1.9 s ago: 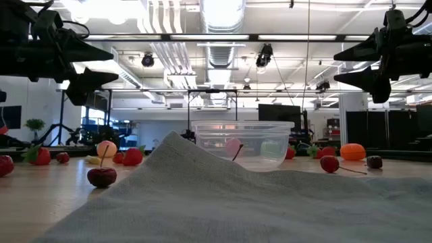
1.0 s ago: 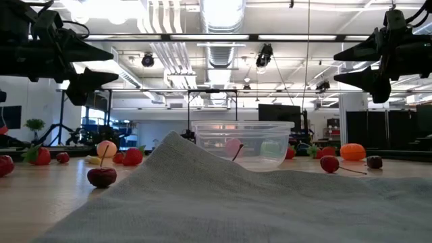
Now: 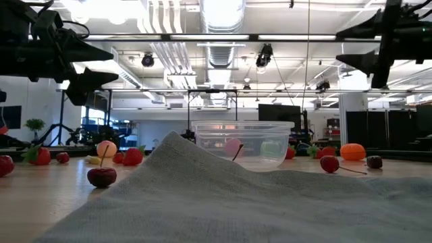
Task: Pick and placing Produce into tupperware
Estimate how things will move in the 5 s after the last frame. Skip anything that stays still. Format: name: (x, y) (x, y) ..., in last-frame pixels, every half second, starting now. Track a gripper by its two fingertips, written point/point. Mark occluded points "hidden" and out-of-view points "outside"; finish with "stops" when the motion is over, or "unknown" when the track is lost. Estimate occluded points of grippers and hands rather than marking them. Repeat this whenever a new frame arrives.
dark blackberry: (375, 162) (375, 162) (375, 162) (375, 162) (375, 162) (375, 162) (375, 162) (375, 162) (350, 134) (290, 109) (234, 153)
robot's right gripper: (334, 39)/(335, 59) (348, 11)/(341, 36) outside/(332, 16) (340, 62)/(359, 75) (372, 106)/(400, 111) (370, 142)/(395, 143) (369, 163)/(392, 160) (369, 167)/(381, 165) (363, 157)/(368, 157) (275, 75)/(279, 79) (247, 106)/(257, 111)

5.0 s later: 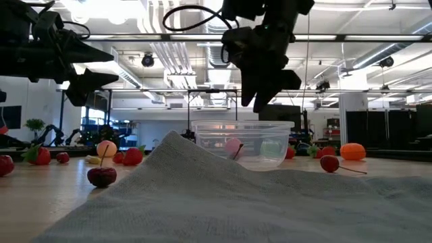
orange tangerine: (352, 152) (352, 152) (352, 152) (352, 152) (352, 152) (352, 152) (355, 151) (341, 132) (336, 123) (344, 137) (347, 152)
robot's left gripper: (117, 86)/(114, 70) (117, 86)/(114, 70) (117, 86)/(114, 70) (117, 86)/(114, 70) (117, 86)/(114, 70) (117, 86)/(114, 70) (117, 86)/(114, 70) (117, 86)/(114, 70) (117, 86)/(114, 70) (117, 86)/(114, 69) (119, 48)/(112, 26)
robot's right gripper: (247, 106)/(257, 111) (287, 87)/(301, 89) (347, 115)/(365, 112) (340, 137)/(363, 133) (343, 148)/(364, 144) (345, 161)/(364, 156) (349, 160)/(363, 156) (327, 135)/(342, 138) (327, 126)/(342, 128) (341, 150)/(354, 148) (342, 161)/(353, 158)

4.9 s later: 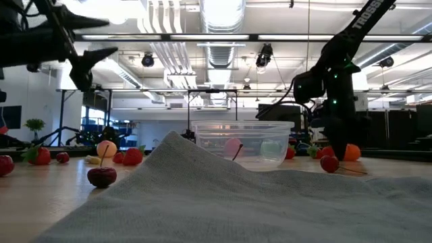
pale peach: (107, 149) (107, 149) (107, 149) (107, 149) (107, 149) (107, 149) (107, 149) (107, 149) (107, 149) (111, 149) (117, 149)
robot's left gripper: (119, 55)/(114, 33) (114, 31)/(106, 9) (120, 67)/(123, 49) (95, 79)/(105, 79) (94, 102)/(104, 104) (104, 117)/(107, 120) (101, 126)/(101, 131) (109, 120)/(109, 125) (106, 128)/(114, 133) (99, 144)/(109, 150) (110, 142)/(118, 148)
robot's right gripper: (342, 161)/(353, 159) (333, 145)/(348, 144) (323, 131)/(341, 132) (328, 117)/(348, 118) (328, 117)/(349, 118) (330, 118)/(352, 119) stops

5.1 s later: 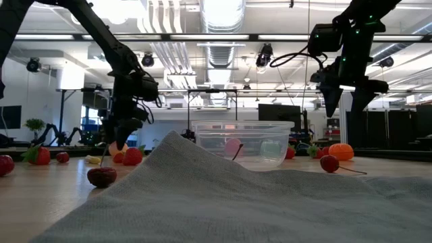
pale peach: (118, 149) (118, 149) (118, 149) (132, 135) (186, 91) (225, 87) (243, 121) (255, 148) (246, 150) stops
robot's left gripper: (111, 143)/(118, 149) (113, 149)/(121, 155) (114, 149)/(120, 154) (121, 145)/(127, 147) (198, 84)/(198, 76) (224, 107)/(230, 93) (212, 103)/(225, 80) (166, 97)/(180, 83) (152, 101)/(165, 89) stops
robot's right gripper: (331, 118)/(353, 119) (330, 118)/(353, 119) (330, 118)/(353, 119) (330, 118)/(353, 119) (331, 118)/(353, 119) (334, 118)/(355, 119) (336, 119)/(354, 119) (341, 136)/(362, 134) (335, 153)/(356, 151) (331, 160)/(351, 157) (342, 159)/(357, 156)

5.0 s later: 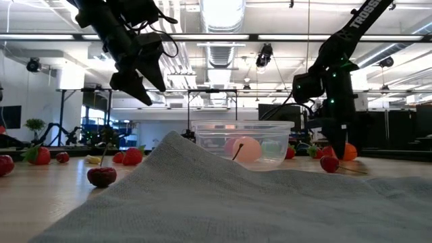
orange tangerine: (345, 152) (318, 127) (278, 112) (232, 126) (212, 149) stops
robot's left gripper: (151, 103)/(164, 91) (151, 104)/(164, 91) (154, 102)/(167, 89) (154, 102)/(168, 89) (137, 116)/(149, 108) (120, 136)/(117, 139) (122, 141)/(119, 144) (116, 157)/(112, 163) (117, 157)/(113, 163) (117, 158)/(115, 161) (120, 158)/(118, 161)
robot's right gripper: (342, 159)/(357, 156) (327, 147)/(339, 147) (270, 92)/(276, 104) (240, 109)/(250, 117) (251, 83)/(265, 88) (284, 77)/(299, 82) (296, 91)/(313, 95) (291, 94)/(307, 99) (283, 92)/(299, 98) stops

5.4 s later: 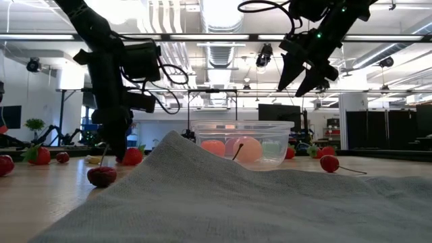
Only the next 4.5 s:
robot's left gripper: (124, 159)/(123, 161) (124, 162)/(122, 164) (127, 160)/(126, 161) (122, 160)/(121, 161) (124, 151)/(124, 151) (127, 143)/(127, 144) (124, 143)/(117, 144) (126, 151)/(115, 153) (124, 160)/(114, 162) (123, 161)/(116, 163)
robot's right gripper: (280, 91)/(297, 97) (281, 91)/(297, 97) (281, 91)/(297, 97) (281, 91)/(297, 97) (280, 91)/(297, 97) (281, 91)/(297, 97) (282, 94)/(299, 99) (287, 101)/(304, 107) stops

